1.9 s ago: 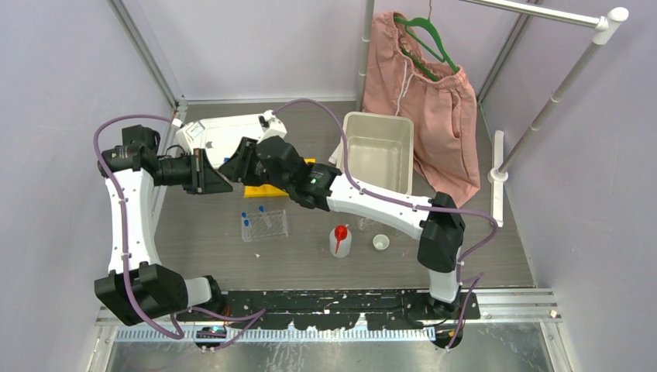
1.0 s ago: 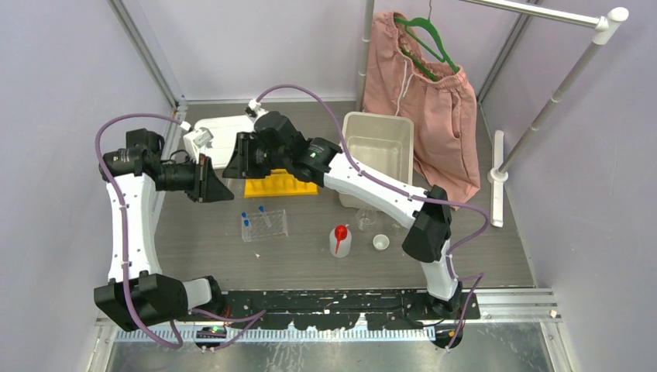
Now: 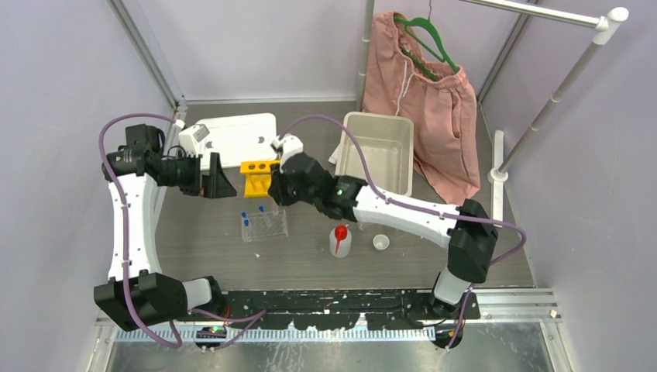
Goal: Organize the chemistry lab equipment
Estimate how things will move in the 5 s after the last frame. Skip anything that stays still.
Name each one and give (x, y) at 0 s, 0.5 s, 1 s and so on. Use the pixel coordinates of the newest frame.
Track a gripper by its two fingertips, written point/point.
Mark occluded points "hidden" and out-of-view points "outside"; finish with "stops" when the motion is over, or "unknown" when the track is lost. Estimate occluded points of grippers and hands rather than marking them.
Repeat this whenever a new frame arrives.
blue-capped test tube: (278, 209) hidden hidden hidden hidden hidden hidden (274, 227) stops
robot's right gripper: (269, 191)/(274, 189) (266, 210)/(269, 208) (264, 211)/(268, 208) (266, 215)/(269, 212) (266, 217)/(270, 214) (267, 221)/(272, 217) (263, 222)/(276, 213) (278, 204)/(288, 199) (324, 203)/(352, 195) (348, 229)/(372, 221) (326, 232)/(345, 225)

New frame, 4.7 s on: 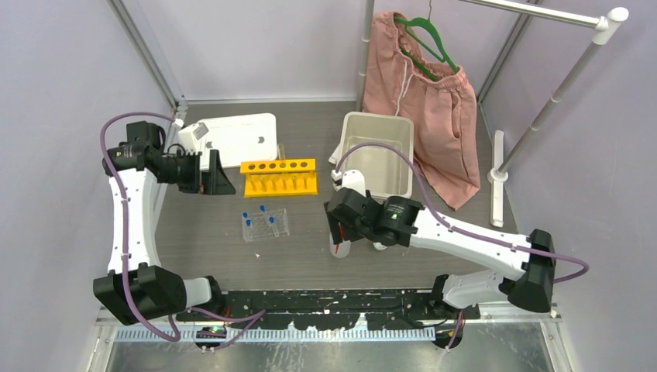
wash bottle with red nozzle: (340, 242) (337, 242) (333, 234) (348, 173) (370, 158) (357, 167) (359, 160) (367, 166) stops
robot's right gripper: (335, 231)/(357, 224) (330, 232)/(341, 228) (332, 231)/(344, 227) (350, 156)/(363, 157) (371, 135)/(382, 138) (357, 150)/(368, 153) (355, 142)/(370, 146) (349, 139)/(368, 143) (376, 174)/(386, 175) (395, 218)/(403, 219) (391, 215)/(398, 216)

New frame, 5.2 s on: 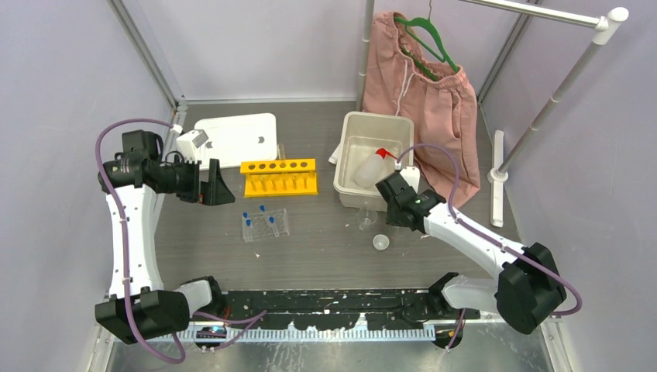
small glass jar: hidden hidden (380, 176) (365, 149) (361, 147) (358, 148) hidden hidden (357, 147) stops
robot's right gripper: (394, 218)/(400, 219) (400, 222)/(402, 222) (390, 167)/(393, 168) (365, 137)/(367, 137) (363, 141)/(365, 142) (354, 141)/(365, 142) (347, 131)/(357, 130) (352, 215)/(362, 212) (355, 220)/(363, 218) (362, 218)/(362, 218) (364, 160)/(365, 160)

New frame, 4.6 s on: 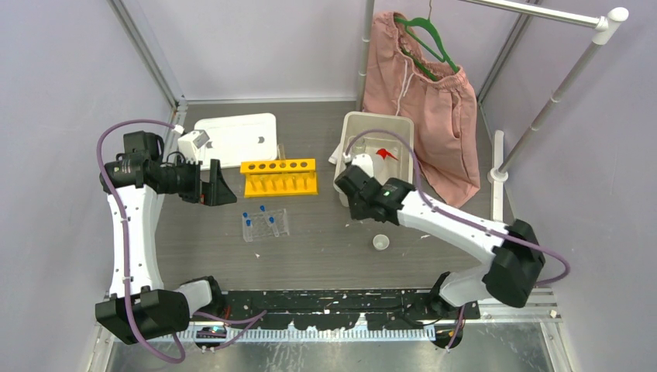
small white dish: (381, 243) (381, 243) (381, 243) (381, 243) (381, 243) (381, 243) hidden hidden hidden (360, 177) (356, 179)
robot's right gripper: (358, 209)/(359, 209) (374, 155)/(375, 155) (377, 181)/(378, 181) (379, 190)/(379, 189) (372, 182)/(393, 181) (365, 178)/(386, 176) (365, 243)/(382, 239) (370, 245)/(375, 244) (356, 224)/(357, 224) (363, 160)/(364, 160) (353, 175)/(354, 175)

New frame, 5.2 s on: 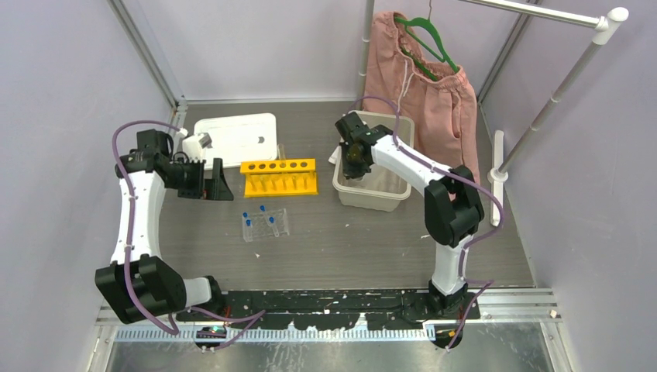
clear glass beaker: (377, 184) (374, 185) (368, 187) (367, 189) hidden (366, 199) stops
small white dish: (352, 181) hidden (346, 185) hidden (343, 198) stops
beige plastic bin: (375, 160) (371, 162) (366, 164) (366, 164) (363, 173) stops
white plastic lid: (235, 141) (235, 141) (235, 141) (235, 141) (235, 141) (235, 141) (236, 143) (234, 141) (240, 123) (234, 123) (240, 118)
robot's left gripper: (208, 195)/(233, 196) (207, 197)/(232, 197) (198, 173)/(223, 166) (184, 167)/(207, 159) (177, 169)/(199, 162) (184, 173)/(198, 168) (193, 168)/(195, 167) (188, 164)/(188, 163) (188, 126)/(189, 126) (188, 97)/(189, 97) (203, 78)/(204, 78)
robot's right gripper: (349, 178)/(350, 178) (344, 184)/(354, 184) (337, 157)/(367, 158) (342, 184)/(371, 184) (355, 203)/(378, 203) (364, 195)/(388, 195) (368, 197)/(390, 197) (368, 197)/(391, 196) (368, 198)/(391, 197) (366, 194)/(392, 194) (365, 192)/(392, 192)

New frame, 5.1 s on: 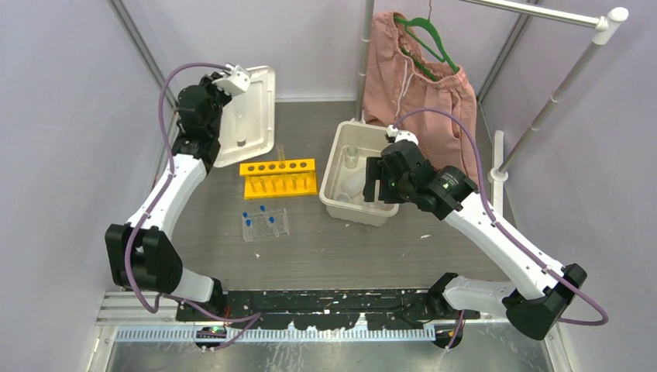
white plastic lid: (241, 117) (245, 105) (266, 98) (278, 120) (284, 123) (286, 123) (304, 111) (340, 123) (355, 144) (351, 144) (362, 144)
robot's left gripper: (205, 78)/(206, 78) (216, 62)/(217, 62) (231, 53)/(232, 54) (244, 71)/(245, 71) (252, 76)/(253, 77) (253, 76)/(254, 77) (247, 79)/(263, 107) (237, 96)/(256, 132) (240, 108)/(257, 145) (240, 114)/(256, 150) (239, 118)/(254, 155)
robot's right gripper: (365, 192)/(392, 192) (359, 181)/(392, 179) (342, 154)/(373, 144) (322, 160)/(346, 139) (307, 167)/(325, 141) (302, 151)/(307, 143) (326, 126)/(330, 121) (375, 141)/(380, 136) (379, 153)/(382, 148) (374, 152)/(376, 147) (379, 171)/(385, 154)

